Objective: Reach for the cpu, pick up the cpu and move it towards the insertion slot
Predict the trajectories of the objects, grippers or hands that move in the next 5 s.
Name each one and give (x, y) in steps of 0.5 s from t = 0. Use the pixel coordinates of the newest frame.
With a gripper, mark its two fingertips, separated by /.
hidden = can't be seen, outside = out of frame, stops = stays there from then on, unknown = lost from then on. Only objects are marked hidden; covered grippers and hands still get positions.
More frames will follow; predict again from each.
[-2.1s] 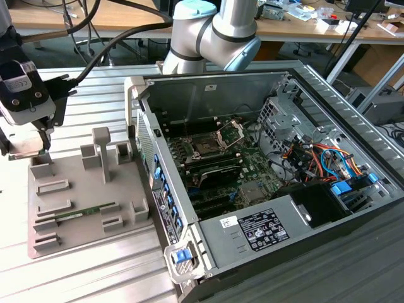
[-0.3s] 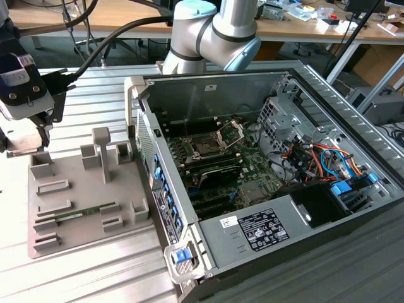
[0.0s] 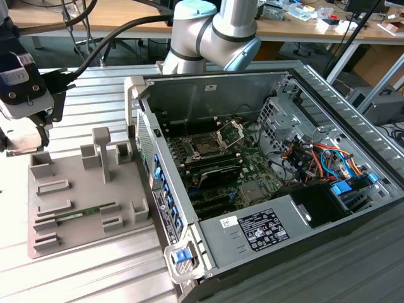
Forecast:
silver square CPU: (23, 143) (23, 142) (22, 140) (21, 139) (21, 137) (20, 136) (19, 134) (17, 131) (13, 123) (11, 120) (10, 117)
gripper: (43, 138)/(8, 144) (43, 137)/(7, 142) (42, 136)/(6, 141) (42, 134)/(5, 140) (41, 133)/(5, 138) (40, 131)/(4, 136) (40, 130)/(3, 135) (39, 126)/(1, 131) (35, 118)/outside (34, 115)/outside (33, 112)/outside

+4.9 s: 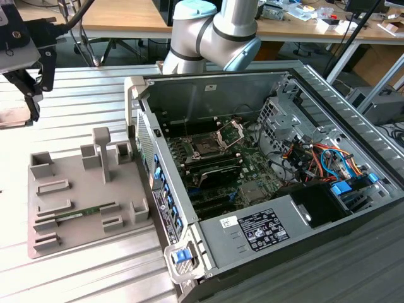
silver square CPU: (9, 117) (10, 116) (10, 115) (11, 114) (11, 114) (16, 113) (20, 112) (23, 111) (28, 111) (33, 110) (38, 109)
gripper: (34, 113)/outside (32, 110)/outside (32, 110)/outside (33, 110)/outside (36, 110)/outside (39, 109)/outside (43, 109)/(3, 114) (46, 109)/(6, 113) (50, 109)/(11, 113) (55, 108)/(17, 112) (60, 108)/(22, 112)

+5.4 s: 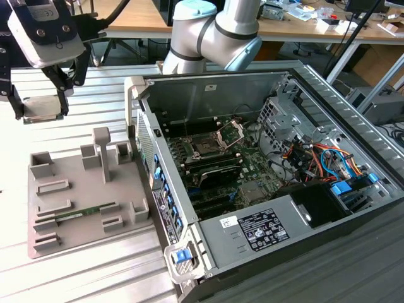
silver square CPU: (42, 109) (46, 108) (49, 108) (52, 108) (55, 108) (57, 107) (59, 107) (64, 107) (67, 106) (71, 106) (74, 105)
gripper: (63, 107)/(25, 112) (66, 107)/(28, 111) (69, 107)/(31, 111) (72, 107)/(35, 111) (74, 107)/(38, 111) (76, 106)/(40, 110) (79, 106)/(43, 110) (82, 106)/(46, 110) (85, 106)/(50, 110) (89, 105)/(53, 109) (93, 105)/(58, 109)

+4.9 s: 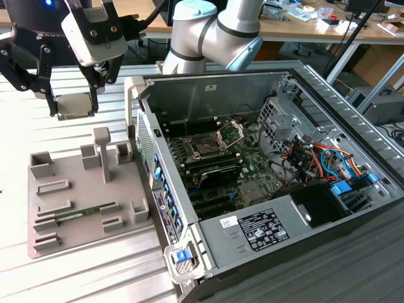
silver square CPU: (74, 105) (79, 105) (84, 105) (89, 104) (94, 104) (98, 103) (102, 103) (107, 103) (112, 102) (117, 102) (123, 101)
gripper: (92, 105)/(57, 109) (97, 105)/(62, 109) (102, 104)/(68, 108) (106, 104)/(73, 108) (110, 103)/(77, 107) (114, 103)/(81, 107) (117, 103)/(85, 106) (121, 102)/(89, 106) (126, 102)/(95, 106) (132, 102)/(101, 105) (138, 101)/(108, 104)

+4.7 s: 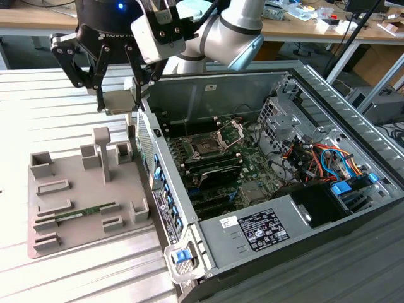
silver square CPU: (119, 102) (126, 101) (133, 100) (140, 100) (144, 100) (148, 99) (152, 99) (156, 98) (160, 98) (164, 98) (168, 97)
gripper: (134, 101)/(104, 105) (142, 101)/(112, 104) (146, 100)/(117, 104) (153, 100)/(123, 103) (157, 99)/(129, 103) (161, 99)/(133, 102) (165, 99)/(137, 102) (169, 98)/(141, 101) (173, 98)/(145, 101) (176, 98)/(149, 101) (179, 97)/(152, 100)

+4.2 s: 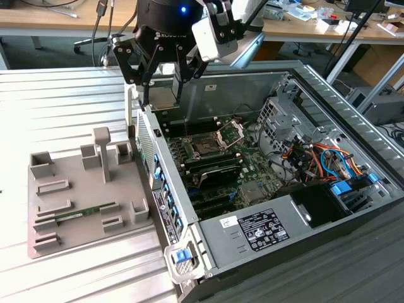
silver square CPU: (162, 98) (166, 97) (170, 97) (174, 97) (177, 97) (183, 96) (188, 96) (193, 95) (196, 95) (200, 95) (203, 94)
gripper: (174, 98)/(147, 101) (177, 98)/(150, 101) (181, 97)/(154, 100) (184, 97)/(157, 100) (189, 97)/(163, 100) (194, 96)/(168, 99) (198, 96)/(173, 99) (203, 95)/(179, 98) (206, 95)/(182, 98) (209, 95)/(185, 98) (213, 95)/(189, 97)

